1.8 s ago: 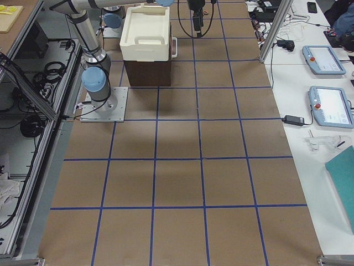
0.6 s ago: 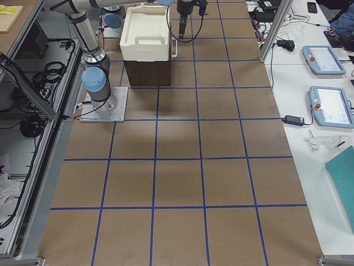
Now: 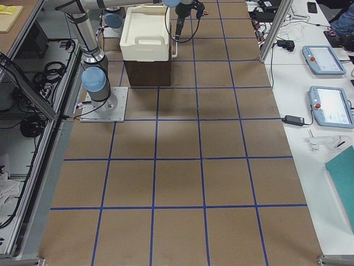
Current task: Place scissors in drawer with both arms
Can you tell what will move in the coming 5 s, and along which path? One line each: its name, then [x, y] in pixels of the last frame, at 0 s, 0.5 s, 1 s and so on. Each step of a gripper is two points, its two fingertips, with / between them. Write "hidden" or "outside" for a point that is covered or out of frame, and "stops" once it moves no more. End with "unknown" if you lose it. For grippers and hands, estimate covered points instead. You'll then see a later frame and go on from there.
robot's right gripper: [179, 30]/[177, 39] [182, 26]/[181, 37] [182, 27]/[189, 38] [182, 32]/[194, 41] [179, 36]/[192, 43] [175, 43]/[188, 46] [173, 44]/[186, 48] [172, 46]/[184, 50] [174, 47]/[186, 50] [174, 48]/[186, 50] [178, 48]/[190, 50]

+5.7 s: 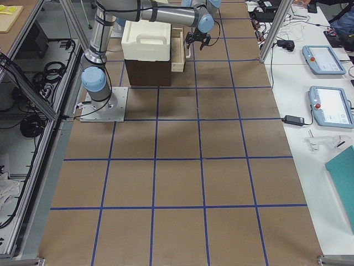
wooden drawer with white handle: [169, 50] [174, 50] [178, 51] [181, 51] [184, 51] stops
robot's left gripper: outside outside outside [210, 1]/[200, 3] [209, 5]/[200, 6] [209, 7]/[200, 8] [209, 9]/[200, 10] [208, 10]/[201, 10] stops
robot's right gripper: [188, 49]/[200, 50] [193, 51]/[204, 52] [197, 52]/[209, 52] [201, 52]/[212, 52] [204, 53]/[215, 52] [206, 52]/[217, 52] [206, 52]/[217, 51] [206, 51]/[218, 50] [206, 46]/[219, 45] [197, 40]/[212, 42] [182, 34]/[197, 40]

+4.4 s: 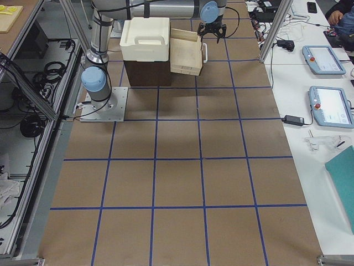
orange-handled scissors: hidden hidden [204, 7] [206, 5] [208, 3] [206, 9] [202, 21] [197, 34] [192, 41] [187, 48] [186, 52]
robot's left gripper: [206, 10]/[202, 10] [206, 9]/[202, 9] [206, 5]/[202, 6] outside outside [204, 7]/[200, 8] [201, 20]/[196, 21] [196, 34]/[192, 35] [193, 41]/[188, 42] [188, 46]/[184, 46] [185, 47]/[181, 48]
robot's right gripper: [199, 41]/[214, 42] [184, 35]/[198, 40] [178, 26]/[187, 35] [180, 22]/[185, 32] [183, 23]/[186, 34] [183, 24]/[185, 34] [181, 24]/[183, 34] [180, 23]/[181, 34] stops

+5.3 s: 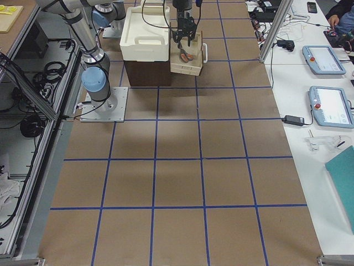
robot's left gripper: [188, 46]/[181, 48] [196, 32]/[183, 35] outside/[196, 1] outside outside outside outside outside stops

